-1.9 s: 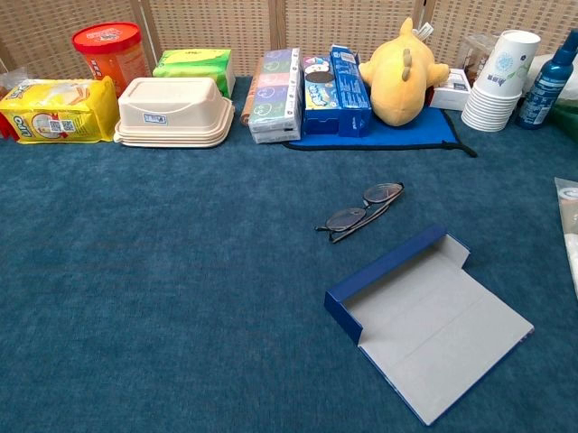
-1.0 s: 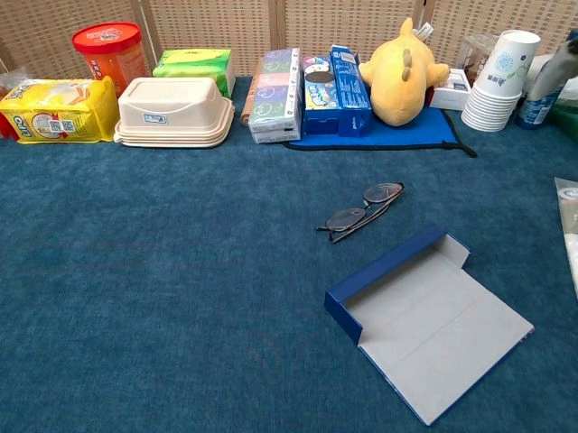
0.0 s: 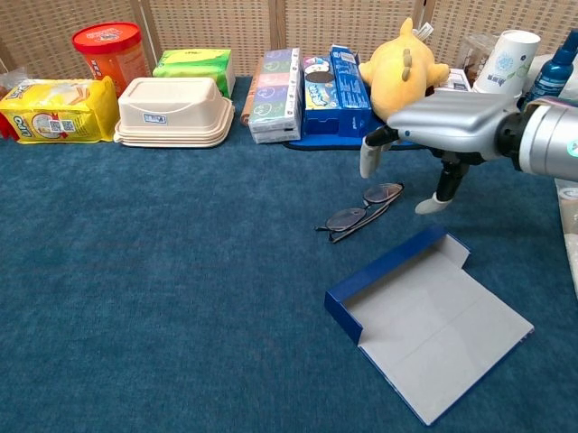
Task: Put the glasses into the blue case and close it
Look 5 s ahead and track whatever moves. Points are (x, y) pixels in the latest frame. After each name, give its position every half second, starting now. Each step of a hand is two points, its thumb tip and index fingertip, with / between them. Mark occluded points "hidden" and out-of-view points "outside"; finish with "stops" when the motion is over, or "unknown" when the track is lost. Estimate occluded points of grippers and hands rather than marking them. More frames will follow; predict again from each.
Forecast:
thin-framed glasses: (362, 210) (362, 210) (362, 210) (362, 210) (360, 208) (357, 205) (354, 197) (371, 176) (422, 163) (456, 198) (480, 243)
five-fingered robot hand: (417, 210)/(365, 176) (398, 219)/(346, 189) (382, 224)/(336, 199) (367, 219)/(339, 207) (359, 215)/(345, 206) (354, 210)/(351, 202) (350, 201)/(354, 193) (363, 181)/(370, 170) (418, 165)/(429, 153) (458, 196)/(472, 183) (485, 238)/(503, 226)

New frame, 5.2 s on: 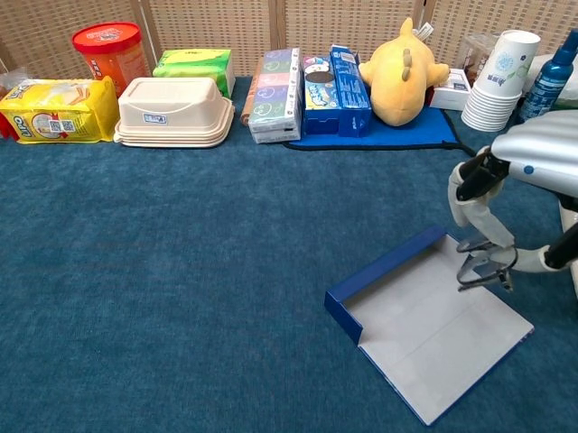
thin-framed glasses: (486, 260) (481, 285) (452, 293) (453, 305) (453, 308) (453, 308) (453, 308) (453, 308) (444, 300) (425, 293) (415, 298)
blue glasses case: (424, 318) (424, 318) (424, 318) (427, 315) (427, 315) (427, 315) (427, 315) (427, 315) (418, 312) (405, 312) (405, 315)
five-fingered robot hand: (492, 255)/(510, 244) (488, 282)/(504, 271) (456, 290)/(469, 283) (435, 268)/(444, 264) (434, 253)/(411, 239) (455, 272)/(374, 208) (485, 288)/(382, 211) (493, 308)/(386, 229) (472, 310)/(369, 231) (446, 301)/(344, 223) (445, 291)/(344, 211)

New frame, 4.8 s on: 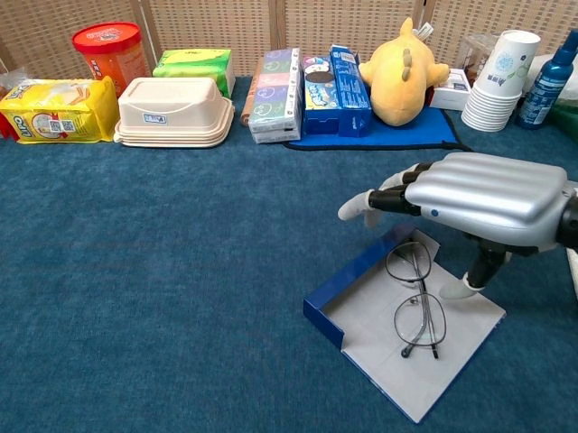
thin-framed glasses: (415, 298) (415, 298) (415, 298) (414, 298) (396, 291) (385, 279) (394, 273) (400, 277) (400, 277) (390, 273) (381, 264)
blue glasses case: (405, 315) (405, 315) (405, 315) (405, 315) (405, 315) (406, 307) (407, 298) (407, 298) (407, 298) (407, 298) (401, 290)
five-fingered robot hand: (441, 293)/(340, 216) (452, 288)/(350, 203) (462, 294)/(358, 199) (436, 304)/(331, 213) (414, 290)/(310, 203) (398, 274)/(300, 189) (410, 269)/(316, 184) (431, 279)/(334, 194) (440, 292)/(340, 206) (398, 301)/(294, 221) (389, 289)/(291, 213)

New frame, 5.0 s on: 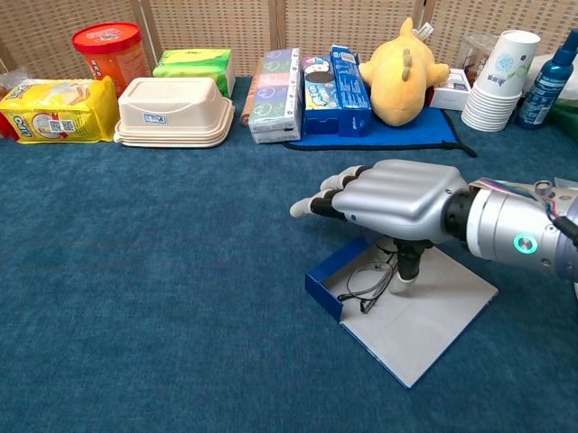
thin-framed glasses: (381, 264) (381, 264) (384, 252) (392, 243) (392, 244) (383, 240) (379, 238) (379, 238) (379, 238) (381, 238) (415, 244)
blue glasses case: (401, 290) (401, 290) (402, 276) (406, 265) (406, 265) (406, 265) (406, 265) (406, 265) (406, 265) (406, 266) (433, 274)
five-fingered robot hand: (389, 289)/(291, 213) (394, 271)/(298, 197) (396, 249)/(307, 176) (403, 234)/(318, 160) (419, 244)/(327, 171) (394, 254)/(300, 183) (391, 253)/(298, 182) (415, 249)/(319, 178) (385, 256)/(333, 212) (392, 253)/(368, 213) (438, 252)/(422, 208)

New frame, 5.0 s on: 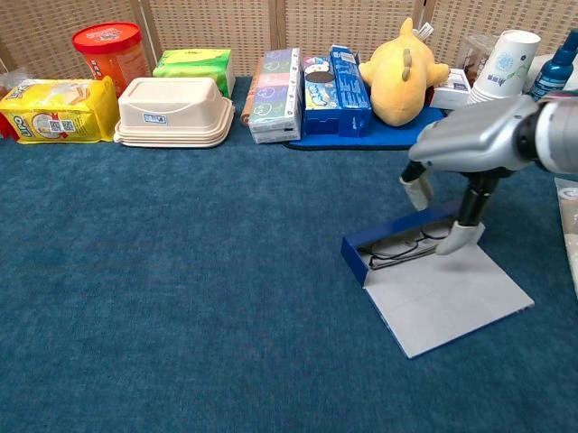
thin-framed glasses: (415, 244) (435, 263) (440, 268) (440, 268) (443, 292) (444, 306) (450, 309) (459, 324) (450, 336) (446, 346) (445, 347)
blue glasses case: (433, 274) (444, 298) (447, 304) (447, 304) (454, 333) (458, 350) (461, 354) (464, 370) (454, 384) (449, 393) (448, 394)
five-fingered robot hand: (438, 252)/(422, 208) (462, 277)/(446, 228) (439, 277)/(425, 231) (423, 271)/(427, 234) (428, 298)/(427, 256) (434, 308)/(433, 267) (470, 316)/(465, 270) (489, 339)/(481, 287) (478, 355)/(470, 299) (471, 367)/(461, 307) (472, 329)/(440, 262)

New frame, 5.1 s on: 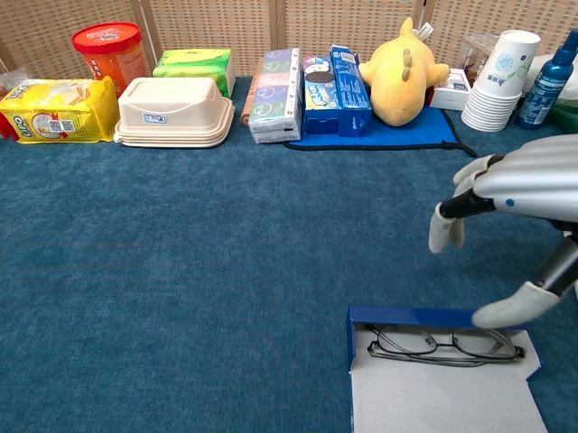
five-fingered robot hand: (473, 319)/(435, 251) (576, 293)/(473, 189) (576, 358)/(524, 240) (576, 407)/(535, 282) (576, 431)/(521, 314) (571, 431)/(479, 344) (558, 431)/(469, 346) (551, 431)/(465, 356) (537, 431)/(452, 353) (533, 431)/(452, 323) (519, 431)/(434, 354)

